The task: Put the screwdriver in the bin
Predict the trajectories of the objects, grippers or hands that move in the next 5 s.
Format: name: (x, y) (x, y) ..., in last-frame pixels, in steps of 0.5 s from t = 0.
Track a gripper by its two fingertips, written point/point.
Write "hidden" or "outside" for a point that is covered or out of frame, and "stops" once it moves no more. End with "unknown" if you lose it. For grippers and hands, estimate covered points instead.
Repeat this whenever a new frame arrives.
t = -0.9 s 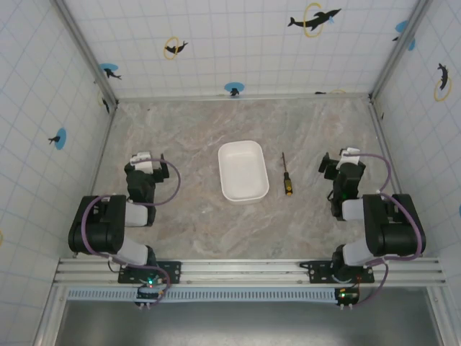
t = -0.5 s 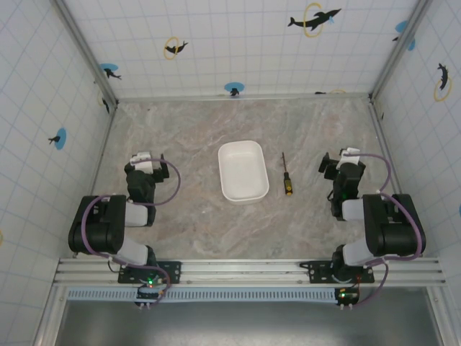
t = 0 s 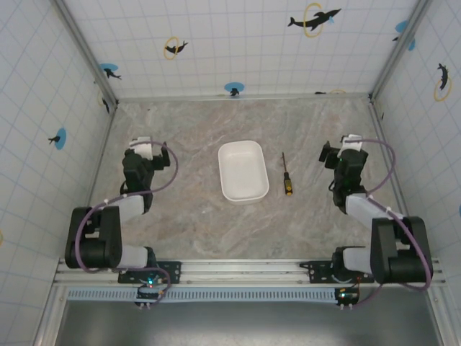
black and yellow screwdriver: (287, 177) (287, 177) (287, 177) (287, 177) (287, 177) (289, 148) (261, 133) (244, 158) (244, 170) (245, 175) (245, 177)
robot's left gripper: (140, 145)/(165, 144) (172, 145)/(192, 144) (185, 172)/(203, 170) (186, 172)/(204, 170) (186, 173)/(204, 170) (187, 172)/(205, 170) (186, 169)/(204, 166) stops
robot's right gripper: (328, 142)/(355, 148) (288, 158)/(312, 159) (280, 176)/(300, 176) (280, 180)/(295, 179) (284, 183)/(291, 183) (287, 174)/(293, 175) (251, 132)/(257, 132) (242, 168)/(248, 168) (242, 177)/(247, 177) (244, 183)/(250, 183) (244, 185)/(250, 185)

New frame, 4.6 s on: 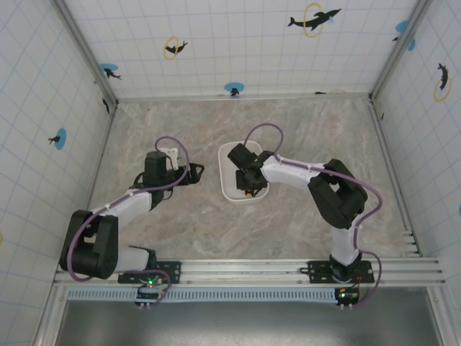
robot's left gripper: (184, 170)/(203, 168) (184, 170)/(203, 168) (184, 168)/(203, 166) (178, 162)/(199, 161) (143, 146)/(170, 144) (129, 159)/(154, 153) (129, 159)/(153, 153) (136, 159)/(161, 156) stops
robot's right gripper: (245, 184)/(250, 184) (244, 185)/(250, 185) (240, 185)/(252, 184) (243, 173)/(257, 169) (296, 152)/(312, 148) (337, 149)/(354, 152) (338, 152)/(354, 155) (331, 151)/(350, 155) stops

